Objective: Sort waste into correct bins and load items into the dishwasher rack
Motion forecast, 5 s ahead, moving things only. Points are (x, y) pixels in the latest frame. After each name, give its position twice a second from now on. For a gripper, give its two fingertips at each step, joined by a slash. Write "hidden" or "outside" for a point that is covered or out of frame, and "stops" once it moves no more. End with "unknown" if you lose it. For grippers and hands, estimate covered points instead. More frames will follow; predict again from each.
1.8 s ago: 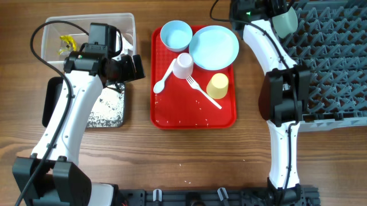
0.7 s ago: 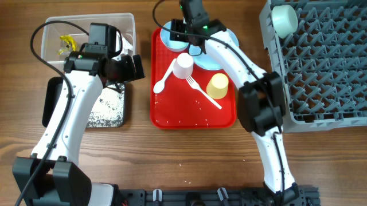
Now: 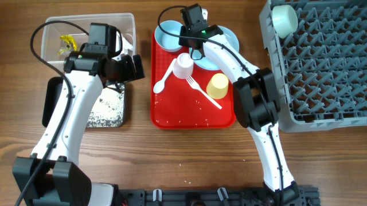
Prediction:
light blue bowl: (171, 35) (176, 38) hidden (317, 24) (331, 27) (329, 31) (321, 36) (313, 37) (310, 36) (317, 41) (316, 44)
robot's right gripper: (185, 36)/(194, 38) (197, 31)/(197, 31) outside (330, 26)/(331, 26) (346, 27)/(347, 27) (343, 29)/(344, 29) (327, 34)/(327, 34) (315, 30)/(315, 30) (319, 31)/(319, 31) (326, 35)/(326, 35) (325, 36)/(325, 36)

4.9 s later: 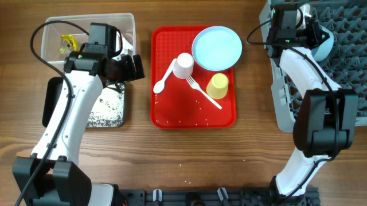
light blue bowl: (320, 44) (302, 46) (298, 48) (294, 51) stops
light blue plate: (217, 48) (217, 48) (217, 48) (217, 48) (219, 45) (222, 41) (225, 36) (307, 18) (335, 14) (318, 21) (321, 24)
robot's right gripper: (328, 36)/(328, 36) (297, 36)/(308, 29) (257, 38)/(275, 23) (202, 50)/(230, 43) (234, 45)/(251, 54) (235, 53)/(240, 55) (244, 46)/(244, 46) outside outside (345, 10)/(360, 5) outside

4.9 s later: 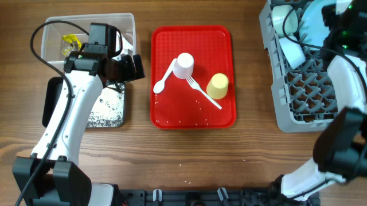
yellow cup: (217, 86) (217, 86) (218, 87) (220, 88) (220, 84) (220, 80) (221, 89) (222, 99) (222, 107) stops
robot's right gripper: (341, 2)/outside (245, 37)/(269, 40) (205, 77)/(229, 77) (214, 85)/(230, 86) (215, 79)/(232, 80) (214, 74)/(235, 73) (215, 74)/(232, 75) (215, 85)/(236, 85) (213, 102)/(235, 103) (211, 107)/(232, 107) (213, 109)/(231, 109)

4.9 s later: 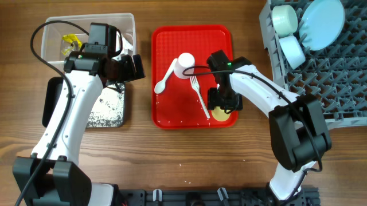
yellow cup: (222, 110) (233, 97) (307, 69) (332, 65) (333, 71) (330, 75) stops
pale pink cup: (184, 66) (184, 66) (184, 66) (184, 66) (184, 66) (184, 66) (184, 66) (184, 66) (184, 66) (185, 67) (202, 70)
white plastic fork: (200, 96) (200, 96) (200, 96) (200, 96) (200, 96) (200, 96) (200, 96) (200, 96) (200, 96) (200, 96) (211, 106)
robot's right gripper: (213, 109)/(231, 109) (218, 92)/(237, 91) (305, 56)/(323, 66) (325, 59)/(343, 70) (327, 65)/(343, 76) (323, 64)/(345, 79) (332, 51)/(358, 69) (191, 32)/(220, 32) (173, 60)/(199, 57) (178, 63)/(194, 61) (194, 66)/(210, 65)

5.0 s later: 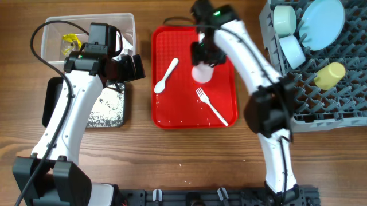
pale pink cup: (203, 70) (281, 54) (319, 73) (357, 92) (356, 87) (352, 89) (350, 89) stops
white plastic fork: (212, 106) (212, 106) (212, 106) (212, 106) (212, 106) (212, 106) (212, 106) (212, 106) (212, 106) (212, 106) (219, 102)
robot's right gripper: (197, 63)/(214, 62) (280, 44)/(300, 50) (348, 65)/(366, 77) (359, 80)/outside (356, 74)/outside (353, 77)/outside (349, 74)/outside (337, 34)/(363, 56) (210, 81)/(238, 79) (204, 109)/(218, 107) (211, 108)/(212, 108)

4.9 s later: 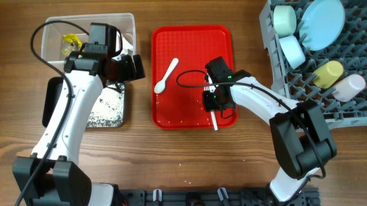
white plastic fork: (211, 107) (252, 80) (299, 141) (302, 153) stops
white plastic spoon: (166, 77) (166, 77) (166, 77) (166, 77) (166, 77) (166, 77) (165, 76) (165, 76) (213, 64) (291, 82) (325, 105)
robot's right gripper: (210, 107)/(211, 107) (254, 73)/(255, 74) (326, 98)/(327, 111) (305, 85)/(314, 105) (181, 58)/(206, 61) (154, 63)/(177, 71) (161, 72)/(168, 76) (161, 72)/(162, 73) (209, 57)/(209, 57) (314, 78)/(314, 78) (329, 100)/(332, 106)

